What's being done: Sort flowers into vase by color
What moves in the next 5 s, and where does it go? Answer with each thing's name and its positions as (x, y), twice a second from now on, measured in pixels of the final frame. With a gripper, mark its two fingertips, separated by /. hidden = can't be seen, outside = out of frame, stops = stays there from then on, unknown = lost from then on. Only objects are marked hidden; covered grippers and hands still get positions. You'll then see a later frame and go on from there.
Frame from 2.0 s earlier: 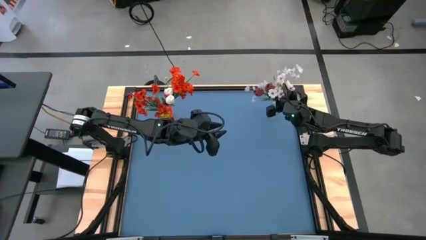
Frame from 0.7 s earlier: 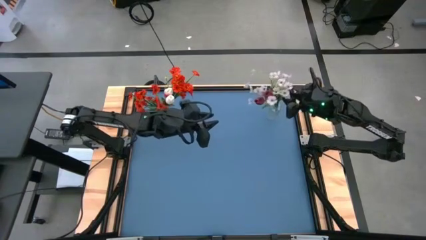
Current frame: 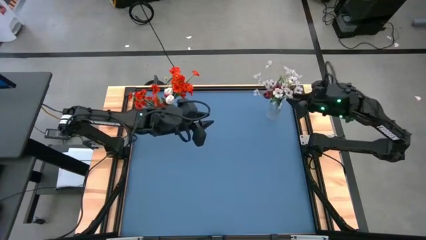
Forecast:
robot's left gripper: (209, 114)/(214, 120) (208, 121)/(209, 125) (195, 141)/(195, 141) (187, 140)/(187, 140) (188, 136)/(188, 136) (190, 143)/(190, 143) (180, 138)/(180, 138) (175, 139)/(175, 139) stops
robot's right gripper: (285, 100)/(292, 97) (268, 96)/(269, 94) (256, 113)/(256, 113) (265, 119)/(265, 119) (263, 124)/(263, 124) (263, 124)/(263, 124) (265, 122)/(265, 122) (271, 121)/(271, 121) (270, 128)/(270, 128) (267, 135)/(267, 135) (265, 142)/(265, 142)

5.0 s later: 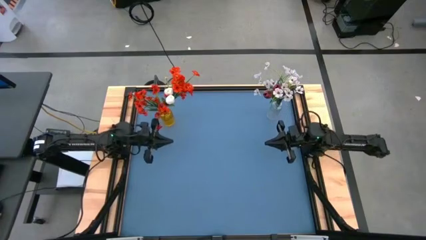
robot's left gripper: (173, 142)/(173, 142) (169, 152)/(169, 152) (169, 153)/(168, 153) (169, 147)/(169, 148) stops

